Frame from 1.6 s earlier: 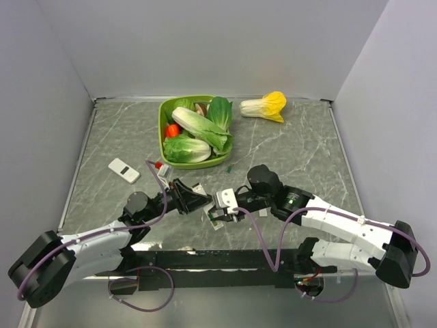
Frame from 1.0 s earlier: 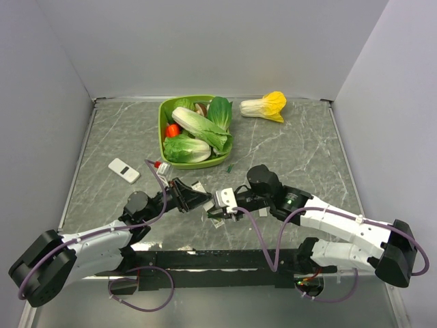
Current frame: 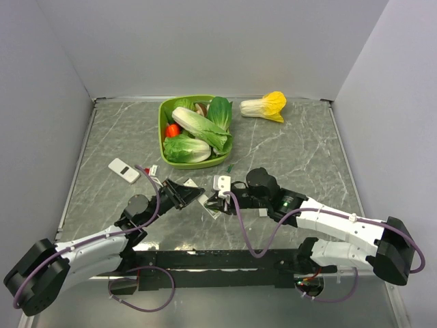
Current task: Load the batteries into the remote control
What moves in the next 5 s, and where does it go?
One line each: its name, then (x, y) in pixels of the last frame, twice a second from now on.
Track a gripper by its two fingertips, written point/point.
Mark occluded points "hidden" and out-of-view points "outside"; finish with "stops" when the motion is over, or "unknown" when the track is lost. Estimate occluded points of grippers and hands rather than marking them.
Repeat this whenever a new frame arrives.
white remote control with open battery compartment: (202, 199) (199, 199) (196, 199) (194, 199) (191, 200) (191, 201) (190, 202) (189, 203) (188, 204) (187, 201) (188, 195)
small green battery: (210, 208) (206, 207) (203, 206) hidden hidden hidden hidden hidden hidden hidden (199, 199)
robot's left gripper: (203, 189)/(204, 189) (197, 189)/(199, 189) (196, 190)/(198, 190) (195, 191)/(197, 190) (189, 191)/(191, 190) (188, 191)/(190, 190) (188, 194)/(190, 192) (186, 197)/(189, 196) (183, 198)/(186, 197) (185, 189)/(187, 188) (186, 184)/(187, 183)
robot's right gripper: (207, 206)/(207, 201) (205, 206)/(205, 201) (204, 210)/(205, 206) (202, 210)/(203, 207) (200, 206)/(200, 206) (197, 208)/(198, 206) (197, 211)/(198, 207) (193, 216)/(195, 212) (193, 215)/(193, 215) (196, 208)/(196, 208) (200, 199)/(200, 199)

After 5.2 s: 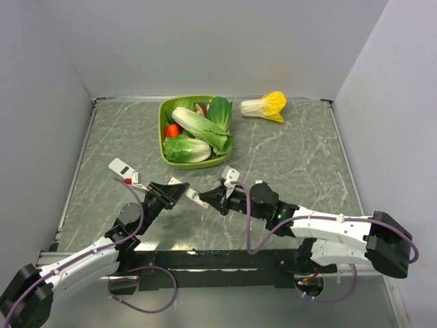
white remote control with open battery compartment: (188, 193) (188, 192) (187, 191) (186, 191) (186, 191) (186, 191) (189, 192) (192, 194) (197, 200) (200, 203) (200, 203)
small green battery: (199, 199) (198, 198) (196, 196) (195, 197) (195, 197) (195, 197) (197, 199) (201, 202) (204, 209) (207, 212) (206, 212)
robot's left gripper: (187, 184)/(188, 183) (186, 183)/(187, 182) (186, 182)/(187, 181) (184, 182)/(185, 181) (184, 182)/(185, 181) (184, 182)/(185, 181) (184, 181)/(185, 180) (191, 187)/(192, 186) (199, 193)/(200, 193) stops
robot's right gripper: (200, 195)/(200, 195) (198, 197)/(198, 197) (197, 197)/(197, 197) (196, 197)/(196, 197) (195, 199)/(196, 197) (195, 200)/(197, 195) (197, 208)/(202, 194) (207, 203)/(210, 187) (209, 215)/(205, 200) (207, 218)/(203, 207) (205, 216)/(202, 207)

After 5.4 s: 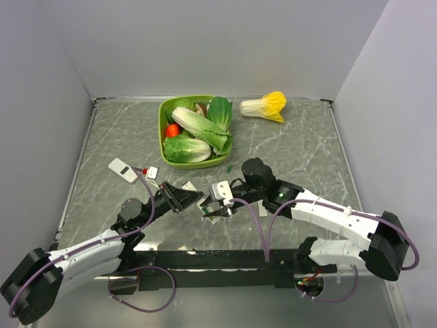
white remote control with open battery compartment: (201, 202) (199, 201) (197, 200) (197, 201) (198, 203) (195, 201) (192, 199) (189, 198) (187, 199) stops
small green battery: (206, 211) (206, 210) (205, 209) (205, 211) (205, 214) (201, 212) (198, 209) (195, 208) hidden hidden hidden
robot's left gripper: (202, 193)/(203, 193) (202, 192)/(203, 192) (198, 190)/(198, 189) (199, 192)/(199, 191) (200, 193)/(200, 193) (198, 192)/(199, 191) (192, 189)/(194, 189) (188, 189)/(189, 187) (185, 188)/(187, 187) stops
robot's right gripper: (202, 215)/(200, 206) (202, 214)/(200, 206) (202, 212)/(200, 206) (202, 213)/(200, 207) (201, 218)/(198, 210) (199, 222)/(195, 209) (195, 227)/(191, 207) (190, 225)/(188, 204) (185, 224)/(187, 202) (184, 219)/(190, 197) (188, 207)/(200, 183)

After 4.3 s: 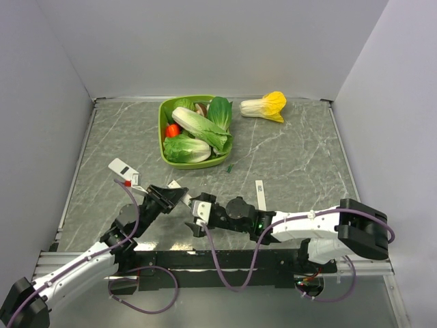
robot's right gripper: (185, 221)/(190, 199) (188, 215)/(197, 191) (194, 206)/(206, 185) (195, 203)/(198, 197) (196, 207)/(198, 205) (196, 208)/(197, 207) (198, 208)/(199, 205) (195, 204)/(196, 201) (194, 204)/(195, 202) (194, 204)/(194, 204) (193, 205)/(193, 205)

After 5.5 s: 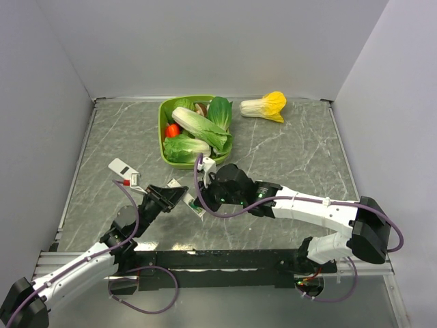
white remote control with open battery compartment: (186, 197) (188, 196) (188, 195) (188, 194) (198, 205) (196, 214) (195, 221) stops
small green battery: (195, 206) hidden hidden hidden hidden hidden hidden hidden (206, 225) hidden hidden
robot's left gripper: (185, 187)/(186, 186) (186, 186)/(187, 185) (187, 185)/(188, 183) (186, 184)/(187, 183) (170, 199)/(181, 190) (149, 200)/(162, 188) (145, 203)/(160, 190) (146, 202)/(161, 190) (153, 207)/(168, 196) (145, 204)/(155, 191) (144, 206)/(154, 192)
robot's right gripper: (195, 202)/(195, 202) (195, 208)/(203, 197) (196, 214)/(208, 197) (198, 213)/(202, 206) (208, 217)/(211, 210) (216, 231)/(217, 224) (214, 232)/(216, 221) (215, 227)/(216, 222) (204, 220)/(204, 219) (203, 226)/(203, 226) (203, 228)/(203, 228)

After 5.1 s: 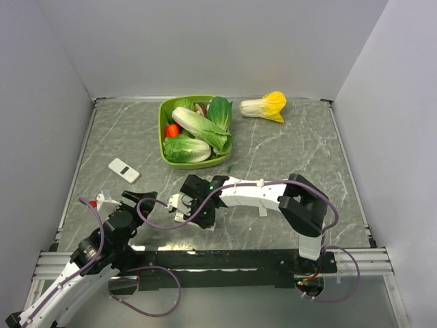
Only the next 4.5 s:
robot's left gripper: (144, 206)/(154, 192) (144, 206)/(154, 192) (144, 206)/(154, 192) (144, 206)/(154, 192) (144, 206)/(154, 192) (144, 206)/(154, 192) (145, 205)/(155, 192) (155, 208)/(167, 197) (168, 218)/(179, 213) (174, 217)/(180, 214)
robot's right gripper: (203, 228)/(203, 228) (203, 228)/(203, 228) (202, 221)/(202, 219) (203, 226)/(203, 221) (204, 226)/(204, 222) (204, 222)/(205, 219) (206, 220)/(206, 220) (204, 220)/(204, 220) stops

